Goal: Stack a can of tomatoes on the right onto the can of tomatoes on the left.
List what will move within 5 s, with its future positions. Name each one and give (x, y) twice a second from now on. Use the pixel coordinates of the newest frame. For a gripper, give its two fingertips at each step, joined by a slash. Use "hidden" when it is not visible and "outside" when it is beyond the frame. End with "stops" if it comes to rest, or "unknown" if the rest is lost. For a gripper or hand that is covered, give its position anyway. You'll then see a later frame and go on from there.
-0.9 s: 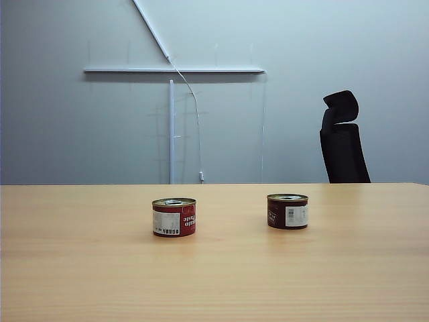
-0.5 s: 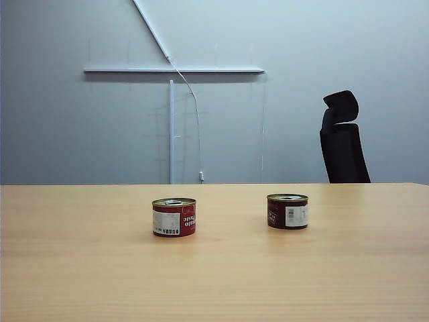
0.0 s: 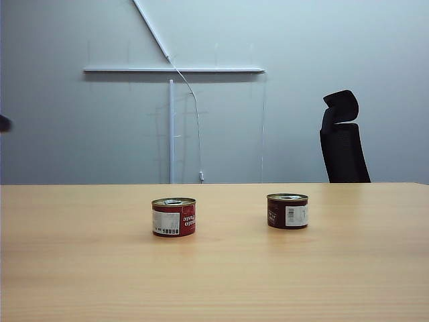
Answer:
dark red tomato paste can: (288, 211) (288, 211) (288, 211) (287, 210) (229, 186) (181, 178) (180, 186) (177, 188) stops
robot's left gripper: (8, 125)/(8, 125) (37, 164)/(37, 164) (37, 185)/(37, 185) (37, 185)/(37, 185) (36, 185)/(36, 185) (20, 172)/(20, 172) (20, 164)/(20, 164) (20, 164)/(20, 164) outside outside outside
robot's right gripper: outside (420, 25)/outside (291, 176)/(331, 169) (270, 214)/(304, 206) (230, 180)/(252, 183) (169, 179)/(196, 179) (160, 183)/(187, 183) (149, 175)/(197, 176) outside outside outside

